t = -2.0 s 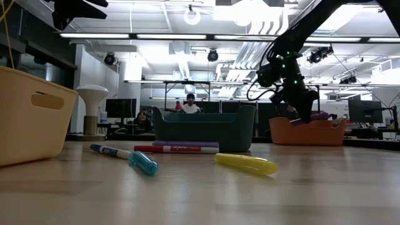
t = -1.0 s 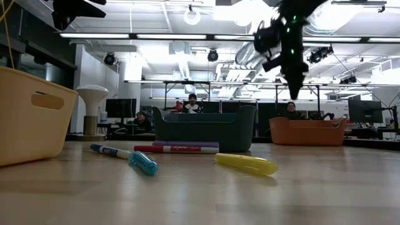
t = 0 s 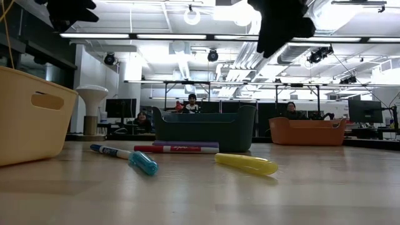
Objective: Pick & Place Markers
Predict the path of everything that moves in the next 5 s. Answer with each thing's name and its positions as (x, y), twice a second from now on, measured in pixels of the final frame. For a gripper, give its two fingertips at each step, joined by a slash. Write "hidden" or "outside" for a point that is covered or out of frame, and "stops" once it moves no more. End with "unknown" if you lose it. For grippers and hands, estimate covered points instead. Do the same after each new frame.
dark green basket: (204, 131) (204, 131) (204, 131) (204, 131) (203, 131) (201, 130) (199, 130) (199, 130) (199, 130) (197, 128) (191, 121)
robot's left gripper: (98, 18)/(96, 7) (95, 24)/(93, 14) (93, 28)/(90, 19) (93, 29)/(90, 20) (93, 29)/(91, 21) (94, 29)/(92, 20) (93, 29)/(92, 20) (93, 29)/(92, 20) (92, 29)/(90, 20) stops
robot's right gripper: (259, 53)/(265, 57) (260, 77)/(266, 80) (279, 81)/(283, 83) (272, 102)/(272, 102) (247, 131)/(247, 131) (237, 138)/(237, 138) (233, 141)/(233, 141) (226, 122)/(226, 122) (213, 111)/(216, 114) (191, 123)/(196, 125) (197, 150)/(203, 148)

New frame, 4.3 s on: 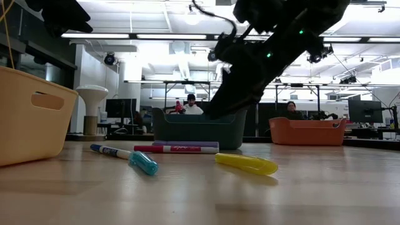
slim purple marker: (186, 145) (185, 145) (185, 145) (182, 131) (197, 99) (250, 77) (302, 92) (307, 104) (306, 116) (306, 122) hidden
red Expo marker: (176, 149) (181, 150) (184, 151) (179, 151) (169, 153) (165, 154) stops
dark green basket: (199, 130) (194, 124) (192, 119) (193, 123) (189, 130) stops
robot's left gripper: (92, 29)/(90, 20) (91, 28)/(89, 18) (91, 28)/(88, 18) (91, 28)/(88, 19) (91, 28)/(89, 18) (91, 28)/(89, 18) (92, 28)/(89, 19) (96, 25)/(94, 15) (103, 21)/(104, 12) stops
robot's right gripper: (205, 113)/(209, 116) (186, 140)/(193, 138) (205, 154)/(208, 153) (204, 141)/(205, 141) (204, 92)/(206, 93) (265, 73)/(267, 73) (313, 89)/(315, 88) (322, 98)/(323, 97) (317, 117)/(317, 116) (310, 124)/(309, 122) (308, 123)/(307, 118)

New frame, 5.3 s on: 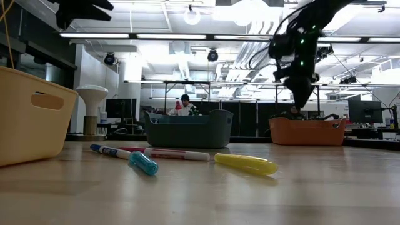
red Expo marker: (166, 154) (166, 154) (166, 154) (166, 154) (166, 154) (166, 154) (166, 153) (166, 153) (166, 153) (172, 141) (181, 121)
robot's left gripper: (112, 18)/(114, 10) (124, 25)/(126, 16) (128, 53)/(126, 45) (145, 80)/(138, 75) (166, 113)/(157, 112) (174, 133)/(163, 133) (178, 150)/(168, 151) (181, 158)/(173, 161) (164, 179)/(163, 179) (192, 136)/(192, 136) (199, 93)/(199, 93)
robot's right gripper: (299, 110)/(302, 108) (284, 79)/(287, 83) (296, 53)/(301, 63) (328, 61)/(336, 73) (347, 71)/(352, 85) (360, 66)/(358, 81) (360, 64)/(357, 79) (361, 64)/(357, 79) (360, 63)/(356, 79) stops

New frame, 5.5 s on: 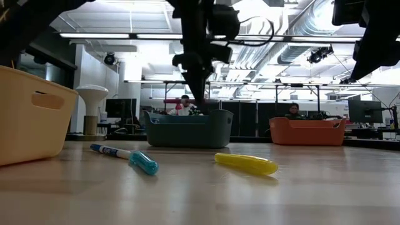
red Expo marker: (191, 101) (185, 118) hidden hidden hidden hidden hidden hidden hidden hidden hidden
blue Expo marker: (114, 152) (114, 152) (114, 152) (114, 152) (114, 152) (114, 152) (115, 152) (120, 151) (125, 151) (125, 151) (119, 151)
robot's left gripper: (198, 100)/(198, 100) (188, 119)/(188, 119) (190, 125)/(189, 125) (189, 119)/(187, 119) (192, 82)/(192, 81) (189, 51)/(189, 48) (161, 40)/(161, 36) (130, 39)/(130, 34) (108, 26)/(107, 21) (99, 23)/(97, 18) (97, 23)/(94, 18)
robot's right gripper: (359, 62)/(354, 77) (352, 62)/(350, 77) (351, 62)/(350, 77) (353, 62)/(351, 77) (352, 62)/(350, 77) (331, 39)/(328, 59) (280, 15)/(277, 39) (248, 45)/(257, 59) (243, 103)/(263, 112) (233, 129)/(258, 140) (237, 179)/(258, 181)

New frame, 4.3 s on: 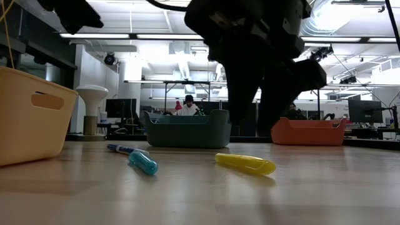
yellow highlighter: (245, 164) (245, 164) (245, 163) (243, 162) (241, 162) (235, 152) (225, 135) (215, 119) (180, 34) hidden hidden
robot's left gripper: (103, 23)/(101, 18) (97, 24)/(94, 18) (96, 25)/(93, 20) (95, 25)/(93, 20) (94, 28)/(91, 23) (94, 28)/(91, 23) (94, 28)/(91, 23) (94, 28)/(91, 23) (114, 6)/(112, 0) outside outside
robot's right gripper: (237, 119)/(260, 130) (229, 157)/(254, 163) (255, 186)/(268, 183) (259, 186)/(263, 179) (256, 189)/(254, 178) (256, 187)/(256, 185) (253, 183)/(253, 182) (221, 127)/(222, 127) (176, 36)/(178, 38) outside outside

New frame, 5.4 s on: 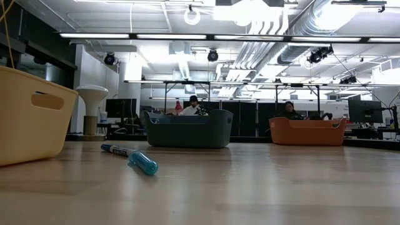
yellow highlighter: hidden hidden hidden hidden hidden (131, 1) (84, 23) (25, 51) hidden hidden hidden
robot's left gripper: outside outside outside outside outside outside (86, 15)/(86, 13) outside outside outside (12, 82)/outside
robot's right gripper: outside outside outside outside outside outside (226, 5)/(230, 13) (225, 4)/(230, 13) (225, 3)/(230, 13) outside/(224, 11) (210, 3)/(215, 16)

